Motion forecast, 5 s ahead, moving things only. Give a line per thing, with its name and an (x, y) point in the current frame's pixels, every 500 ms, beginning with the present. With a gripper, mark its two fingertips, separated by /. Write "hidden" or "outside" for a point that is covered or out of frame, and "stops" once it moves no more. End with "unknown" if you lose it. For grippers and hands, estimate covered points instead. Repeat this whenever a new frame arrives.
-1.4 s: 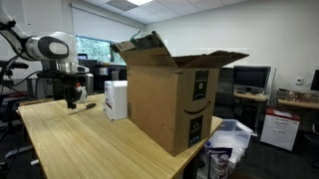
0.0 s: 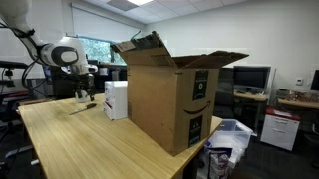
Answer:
knife with black handle: (83, 109) (83, 109) (83, 109) (83, 109) (83, 109) (83, 109) (83, 108) (81, 104) (81, 96) (84, 89) (85, 79)
gripper: (92, 101)/(81, 98) (98, 100)/(86, 99) (97, 102)/(87, 101) (98, 103)/(91, 103) (100, 104)/(91, 102) (98, 105)/(93, 105) (94, 104)/(94, 104) (91, 99)/(90, 99) (91, 88)/(91, 88) (92, 81)/(91, 81) (91, 69)/(91, 69)

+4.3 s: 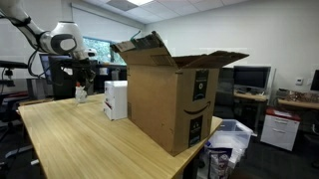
knife with black handle: (83, 92) (86, 82) (82, 73) (81, 70) (82, 72) (82, 74) (82, 76) (82, 78) (81, 80) (80, 82) (79, 83)
gripper: (91, 84)/(91, 84) (92, 74)/(91, 74) (89, 62)/(88, 62) (86, 58)/(85, 58) (87, 59)/(87, 59) (88, 60)/(88, 60) (88, 63)/(87, 63) (86, 66)/(86, 66) (84, 69)/(83, 69) (81, 74)/(81, 74) (80, 73)/(80, 73)

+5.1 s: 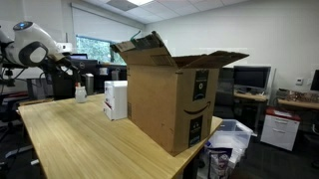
gripper: (79, 73)/(79, 73) (79, 74)/(78, 73) (80, 77)/(76, 74) (81, 83)/(73, 78) (78, 89)/(69, 85) (80, 82)/(69, 80) (92, 77)/(80, 76) (102, 71)/(88, 74) (97, 67)/(86, 71) (94, 67)/(84, 68) (94, 67)/(85, 67)

